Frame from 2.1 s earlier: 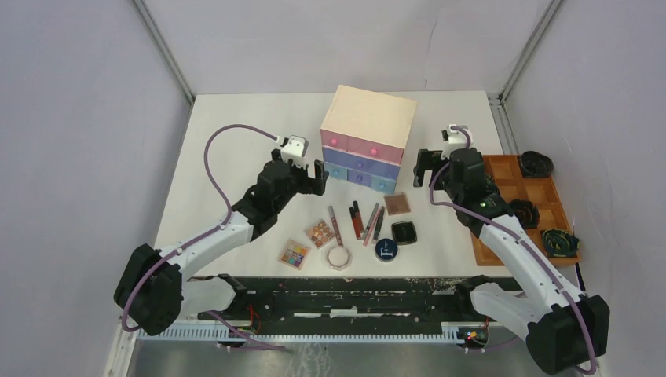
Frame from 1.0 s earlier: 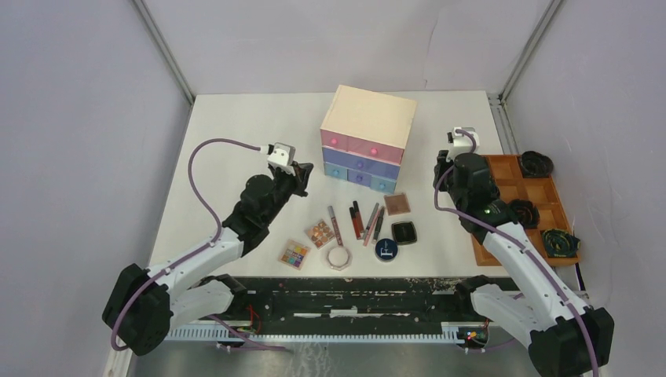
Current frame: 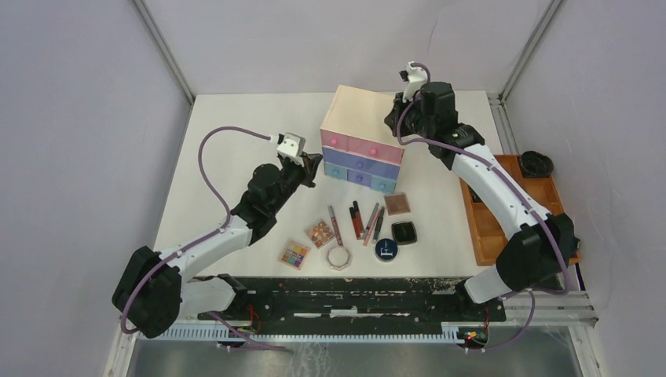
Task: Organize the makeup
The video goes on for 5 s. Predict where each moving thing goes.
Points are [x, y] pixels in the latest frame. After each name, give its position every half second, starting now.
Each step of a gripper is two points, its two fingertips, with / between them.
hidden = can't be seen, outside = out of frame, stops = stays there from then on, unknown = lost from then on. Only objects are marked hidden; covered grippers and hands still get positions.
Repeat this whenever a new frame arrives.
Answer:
small pink drawer: [335, 137] [335, 137] [335, 137] [335, 137] [335, 137] [337, 137] [333, 143] [326, 148] [321, 152] [319, 154] [317, 156]
robot's left gripper: [321, 155]/[321, 155] [326, 159]/[332, 162] [331, 153]/[339, 157] [331, 141]/[339, 145] [332, 139]/[340, 142] [336, 141]/[336, 141] [327, 153]/[327, 153] [318, 164]/[318, 164] [313, 169]/[313, 169] [311, 172]/[312, 173] [308, 174]/[308, 174]
robot's right gripper: [386, 118]/[386, 118] [379, 122]/[379, 122] [380, 120]/[380, 120] [380, 120]/[380, 120] [381, 119]/[381, 119] [382, 119]/[382, 119] [384, 117]/[384, 117] [384, 116]/[384, 116] [384, 112]/[384, 112] [385, 102]/[385, 102] [386, 101]/[386, 101]

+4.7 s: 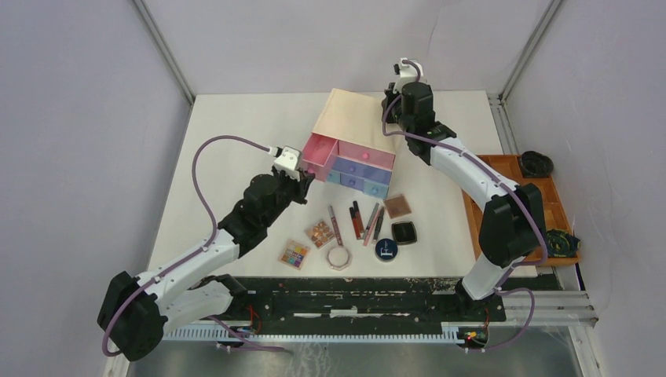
robot's left gripper: [311, 173]/[311, 173] [306, 175]/[307, 175] [291, 170]/[311, 176] [292, 189]/[307, 193] [312, 214]/[320, 217] [329, 229]/[336, 232] [351, 231]/[361, 236] [363, 219]/[371, 225] [377, 217]/[383, 222] [372, 216]/[377, 220] [369, 216]/[378, 224]

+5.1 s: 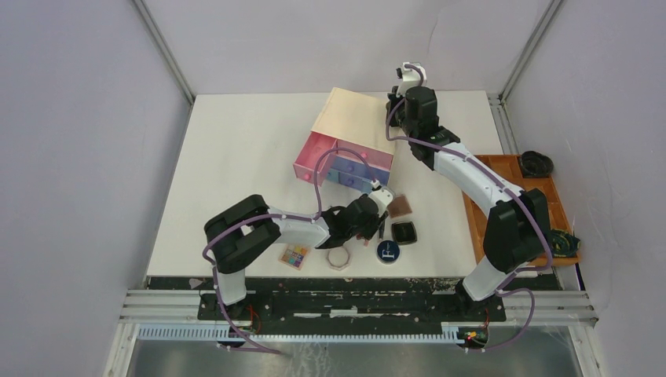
gray makeup pencil: hidden hidden hidden hidden hidden hidden hidden hidden [359, 148] [334, 152] hidden
red lip gloss with black cap: [355, 223] [355, 223] [355, 223] [355, 223] [355, 223] [345, 226] [341, 227] stops
robot's left gripper: [368, 216]/[377, 224] [366, 214]/[376, 223] [363, 210]/[373, 218] [362, 211]/[371, 218] [364, 211]/[373, 219] [364, 213]/[372, 220] [370, 216]/[370, 216] [365, 210]/[365, 210] [369, 169]/[369, 169] [334, 143]/[334, 143] [318, 139]/[318, 139]

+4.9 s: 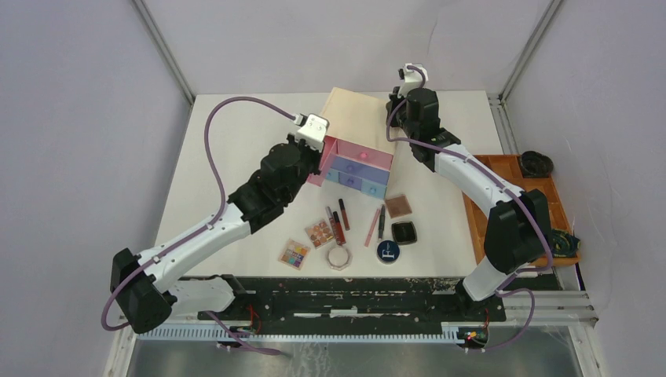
gray makeup pencil: hidden hidden hidden hidden hidden [302, 152] [307, 161] [313, 159] hidden hidden [316, 155]
robot's left gripper: [320, 139]/[320, 139] [318, 132]/[318, 132] [313, 130]/[313, 130] [318, 130]/[318, 130] [313, 100]/[313, 100] [315, 143]/[315, 143] [314, 162]/[314, 162] [317, 149]/[321, 151] [305, 134]/[322, 143] [336, 165]/[350, 177] [357, 209]/[369, 218]

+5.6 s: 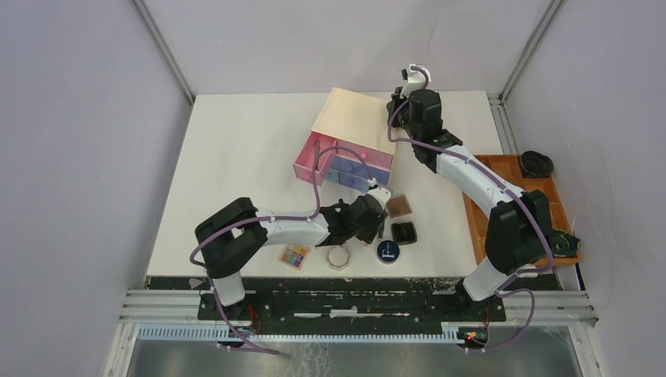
pink makeup pencil: [371, 227] [371, 227] [361, 212] [335, 172] [316, 150] [315, 152] [316, 152] [319, 154] stops
brown square compact: [399, 206] [410, 204] [418, 203] stops
robot's left gripper: [364, 223]/[375, 230] [367, 225]/[376, 231] [366, 227]/[366, 227] [358, 178]/[358, 178] [309, 144]/[309, 144] [309, 156]/[309, 156] [311, 149]/[311, 149] [310, 153]/[312, 155] [303, 148]/[318, 157] [314, 149]/[329, 161] [354, 199]/[371, 213]

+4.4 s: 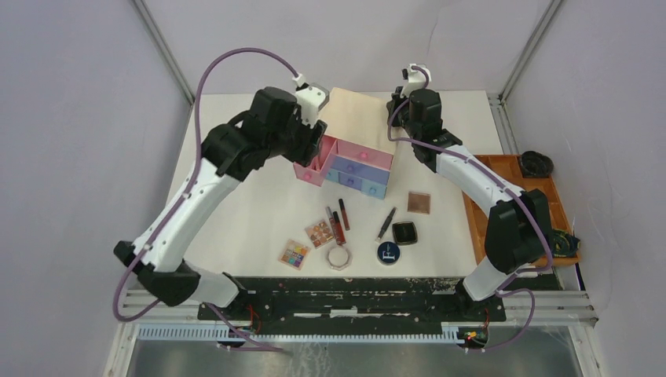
robot's left gripper: [302, 141]/[319, 152] [353, 199]/[366, 212] [367, 209]/[384, 221] [374, 222]/[391, 233] [371, 226]/[388, 237] [381, 230]/[381, 230] [368, 213]/[368, 214] [326, 160]/[327, 161] [295, 163]/[295, 163] [299, 160]/[300, 160] [302, 159]/[303, 159]

